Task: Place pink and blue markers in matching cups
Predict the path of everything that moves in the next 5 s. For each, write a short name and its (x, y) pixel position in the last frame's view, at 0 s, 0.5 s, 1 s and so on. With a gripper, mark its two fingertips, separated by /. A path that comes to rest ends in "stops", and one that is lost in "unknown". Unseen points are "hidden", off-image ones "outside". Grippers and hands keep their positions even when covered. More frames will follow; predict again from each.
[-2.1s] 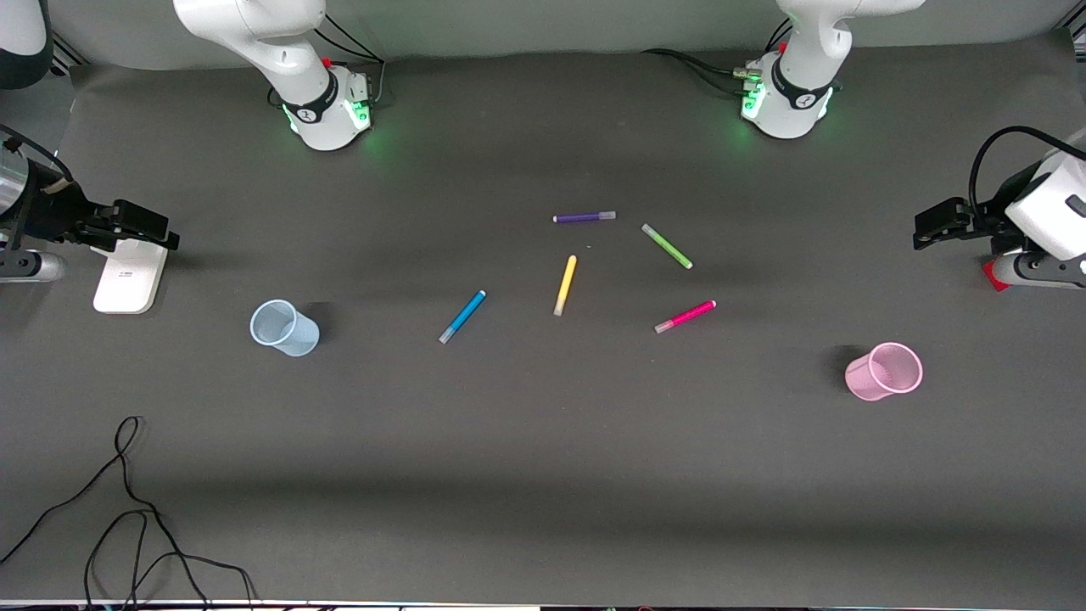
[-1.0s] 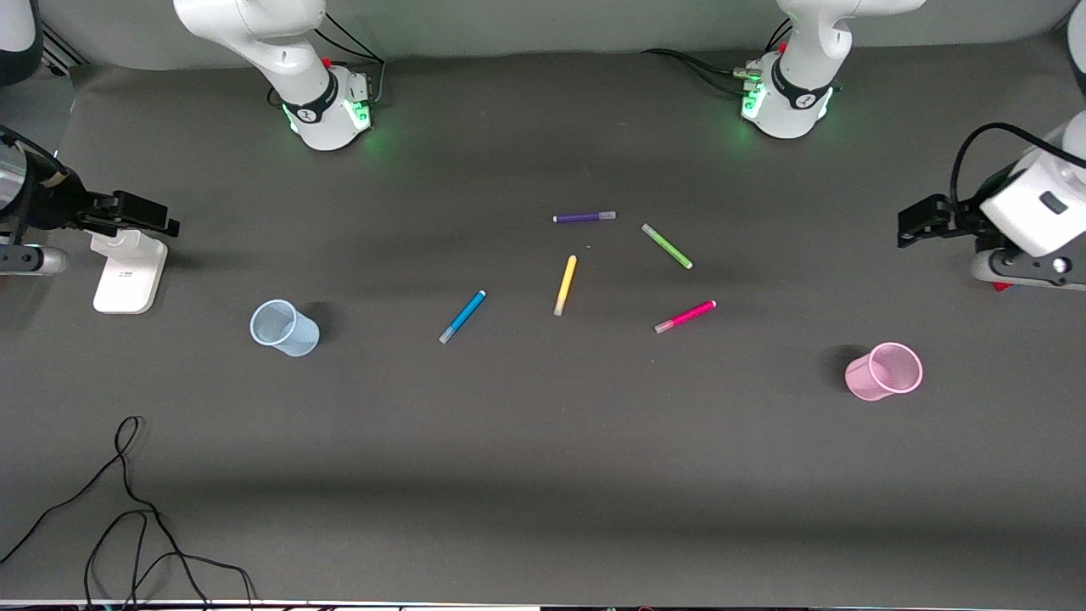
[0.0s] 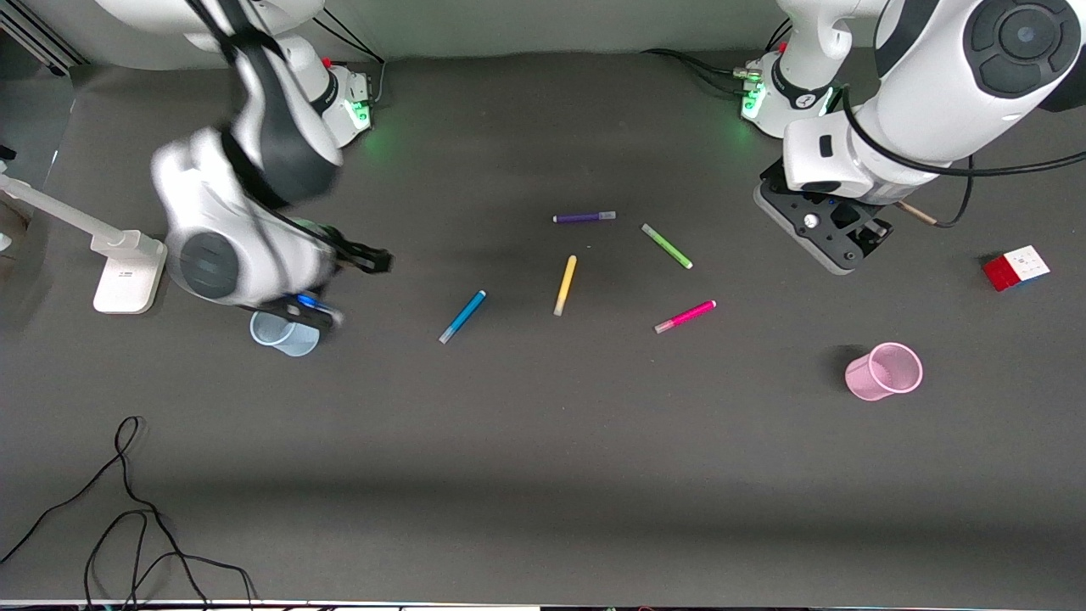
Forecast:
blue marker: (462, 316) (462, 316) (462, 316) (462, 316) (462, 316) (462, 316) (403, 315) (332, 313) (262, 306) (210, 288) (241, 295)
pink marker: (685, 316) (685, 316) (685, 316) (685, 316) (685, 316) (685, 316) (687, 320) (688, 324) (702, 332) (773, 344) (905, 325)
robot's left gripper: (773, 203)/(824, 249) (768, 202)/(811, 254) (738, 210)/(778, 255) (707, 239)/(741, 278) (689, 269)/(717, 306) (690, 288)/(716, 323) (685, 290)/(711, 324) (688, 304)/(702, 321) (697, 317)/(703, 323) (771, 320)/(780, 325) (915, 300)/(927, 303)
robot's right gripper: (333, 239)/(383, 255) (383, 274)/(424, 299) (422, 294)/(453, 327) (440, 291)/(467, 322) (462, 290)/(480, 311) (466, 294)/(481, 312) (472, 299)/(477, 306) (411, 317)/(417, 325) (266, 283)/(270, 294) (223, 265)/(228, 274) (255, 272)/(261, 280)

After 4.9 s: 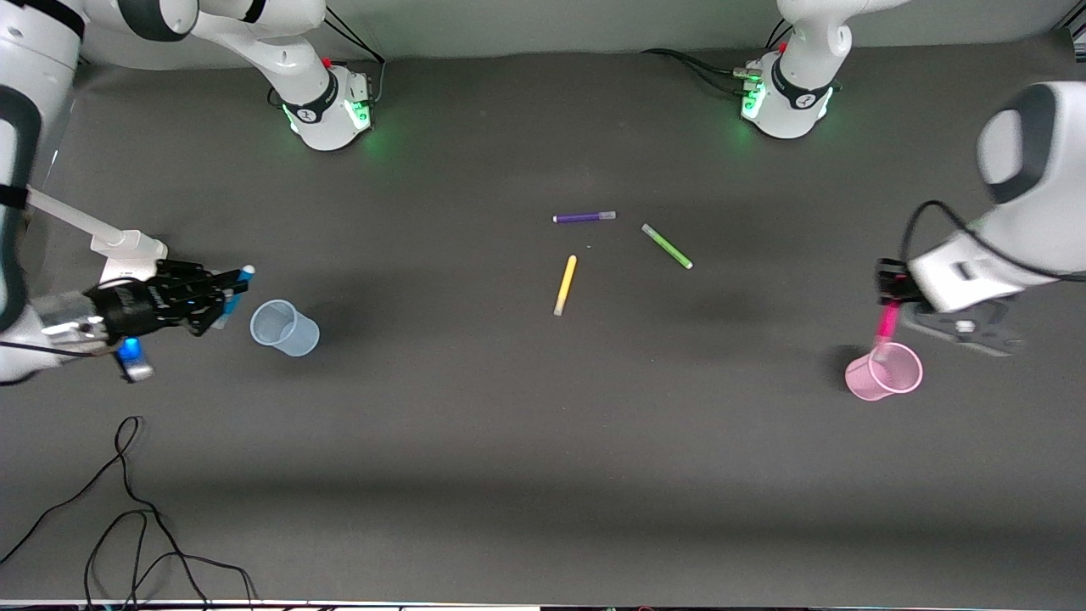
blue marker: (234, 297) (260, 289) (270, 293) (273, 298) (281, 321) stops
pink marker: (886, 329) (954, 313) (969, 305) (951, 314) (926, 322) (904, 336) (892, 352) (886, 365) stops
robot's left gripper: (882, 300)/(893, 304) (950, 289)/(961, 290) (963, 283)/(975, 284) (946, 298)/(957, 298) (920, 307)/(930, 307) (899, 321)/(908, 322) (892, 334)/(901, 334) (892, 340)/(935, 342) (922, 335)/(982, 335) (953, 311)/(1023, 312) (925, 270)/(995, 272)
robot's right gripper: (242, 274)/(247, 282) (265, 266)/(270, 272) (274, 273)/(280, 278) (277, 278)/(282, 283) (272, 278)/(285, 292) (214, 274)/(245, 300) (144, 270)/(188, 290) (82, 256)/(128, 273) (89, 232)/(149, 230) (107, 226)/(168, 222) (103, 230)/(164, 227)

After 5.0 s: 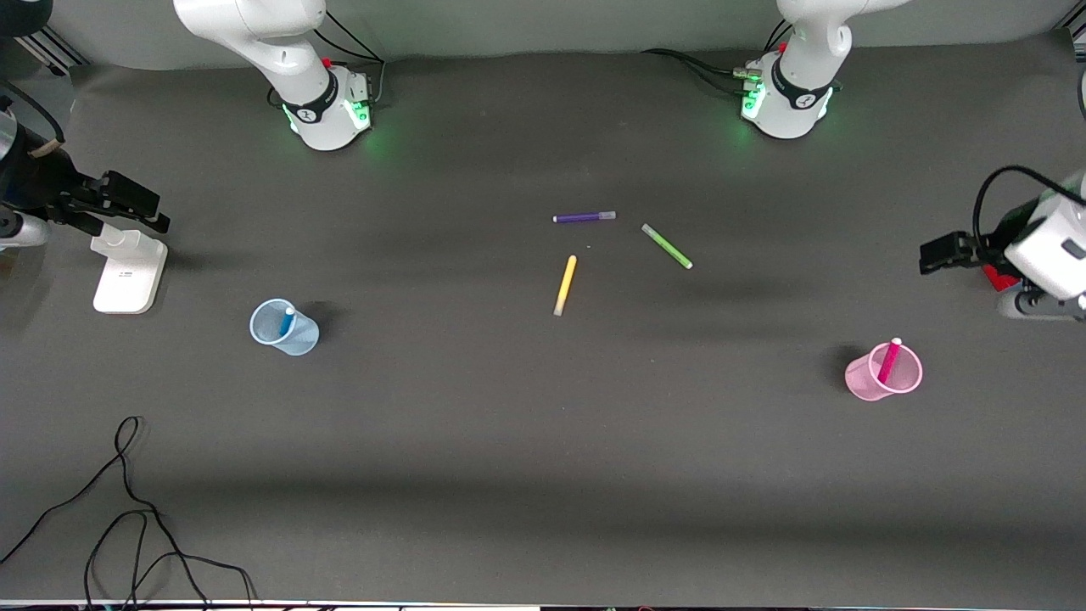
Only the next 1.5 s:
robot's left gripper: (925, 269)/(994, 271) (908, 250)/(980, 254) stops

